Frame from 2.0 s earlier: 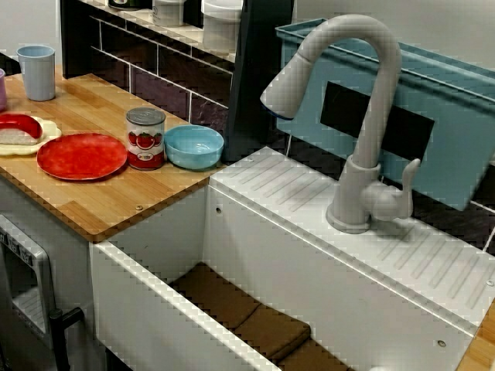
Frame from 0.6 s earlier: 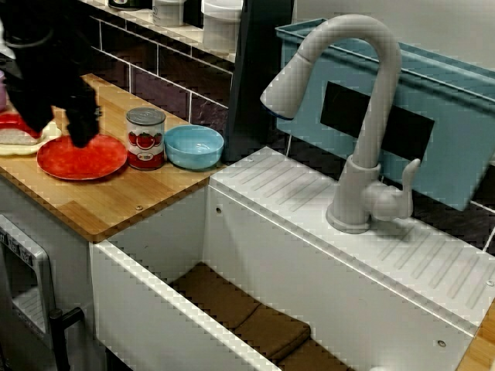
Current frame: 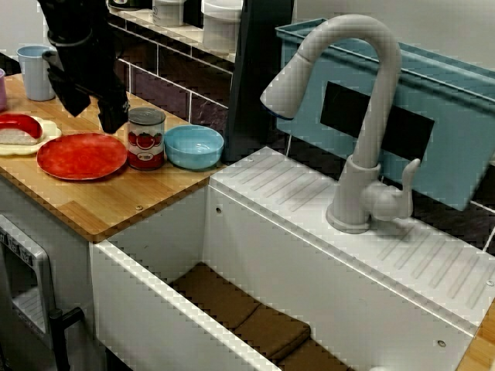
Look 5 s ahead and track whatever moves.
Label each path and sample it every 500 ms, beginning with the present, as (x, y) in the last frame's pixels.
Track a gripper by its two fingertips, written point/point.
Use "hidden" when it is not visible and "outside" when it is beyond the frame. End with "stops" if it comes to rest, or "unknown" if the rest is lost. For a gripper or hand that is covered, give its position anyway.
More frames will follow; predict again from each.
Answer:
black robot gripper: (77, 114)/(111, 131) (80, 94)/(114, 108) (97, 96)/(133, 108) (114, 100)/(151, 111) (126, 110)/(161, 122) (129, 113)/(163, 124) (126, 108)/(161, 119) (126, 107)/(161, 118) (127, 108)/(162, 119) (129, 107)/(163, 118) (131, 108)/(162, 117)

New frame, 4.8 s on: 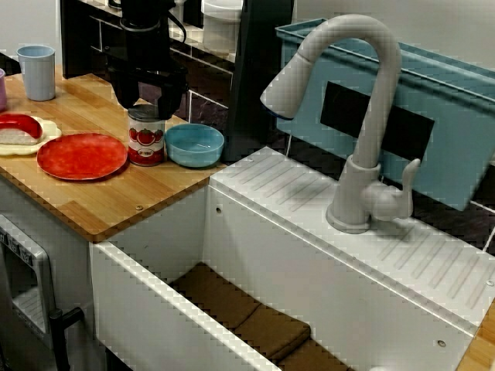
tomato can: (146, 135) (142, 134) (138, 133) (136, 132) (137, 132) (137, 132) (137, 132) (137, 132) (137, 132) (139, 135) (143, 139)
black robot gripper: (129, 107)/(164, 118) (134, 109)/(158, 116) (139, 110)/(152, 114) (131, 106)/(142, 109) (107, 89)/(131, 96) (85, 71)/(116, 81) (89, 77)/(112, 89) (101, 84)/(111, 90) (106, 91)/(113, 94) (111, 106)/(118, 108) (114, 121)/(121, 123)

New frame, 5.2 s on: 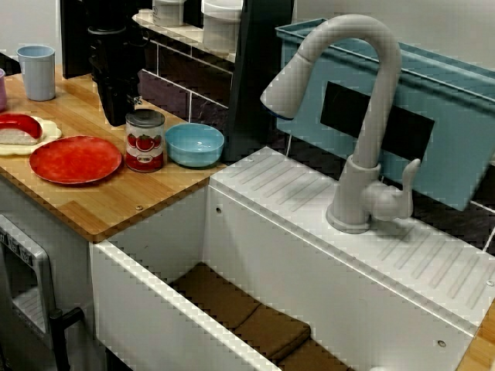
tomato can: (145, 141) (145, 141) (145, 141) (145, 141) (145, 141) (149, 144) (154, 149) stops
black robot gripper: (113, 124)/(121, 125) (114, 117)/(122, 118) (115, 110)/(123, 112) (119, 108)/(126, 110) (125, 116)/(132, 117) (124, 131)/(131, 133) (120, 142)/(128, 144) (118, 139)/(126, 141) (109, 129)/(115, 134) (100, 119)/(105, 126) (92, 109)/(90, 121)

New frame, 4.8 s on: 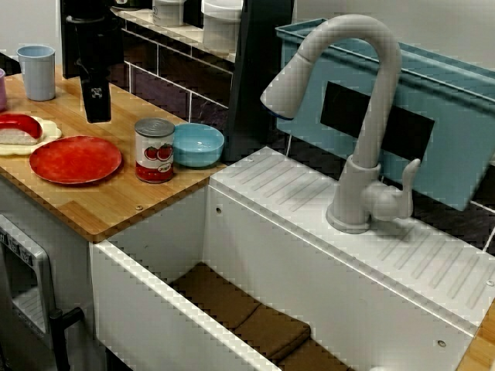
red and white toy sushi: (17, 129) (17, 129) (17, 129) (17, 129) (17, 129) (17, 129) (17, 129) (17, 129) (17, 130) (18, 130) (20, 113)
black robot gripper: (95, 113)/(99, 121) (86, 107)/(77, 122) (68, 113)/(55, 127) (52, 115)/(38, 130) (42, 115)/(26, 130) (29, 115)/(14, 130) (20, 114)/(8, 131) (17, 116)/(8, 132) (17, 117)/(9, 133) (17, 119)/(11, 134) (21, 100)/(14, 114)

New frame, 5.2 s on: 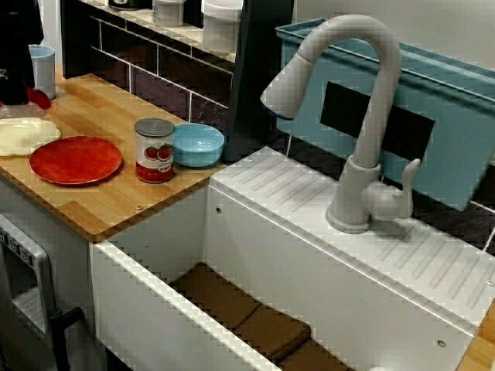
red and white toy sushi: (22, 104) (39, 94) (65, 109) (72, 115) (71, 118) (73, 126) (77, 136) (71, 151) stops
black robot gripper: (22, 90)/(15, 104) (39, 81)/(33, 95) (65, 98)/(61, 112) (73, 105)/(70, 120) (71, 108)/(68, 123) (73, 115)/(71, 130) (77, 125)/(75, 141) (68, 119)/(71, 142) (48, 111)/(58, 131) (29, 101)/(44, 120) (13, 83)/(31, 103)

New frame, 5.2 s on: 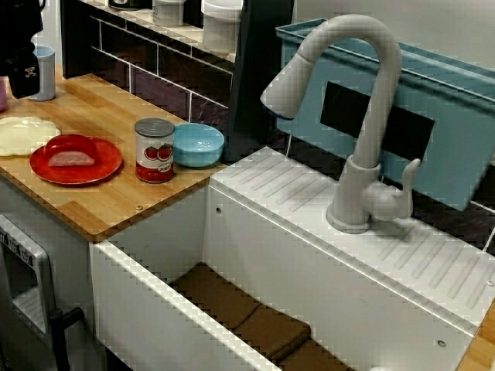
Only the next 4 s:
black robot gripper: (6, 77)/(26, 97) (0, 65)/(13, 82) (0, 64)/(7, 81) (0, 63)/(2, 80) (0, 61)/(0, 78) (0, 59)/(0, 75) (0, 64)/(0, 81) (0, 67)/(0, 84) (0, 72)/(6, 88)

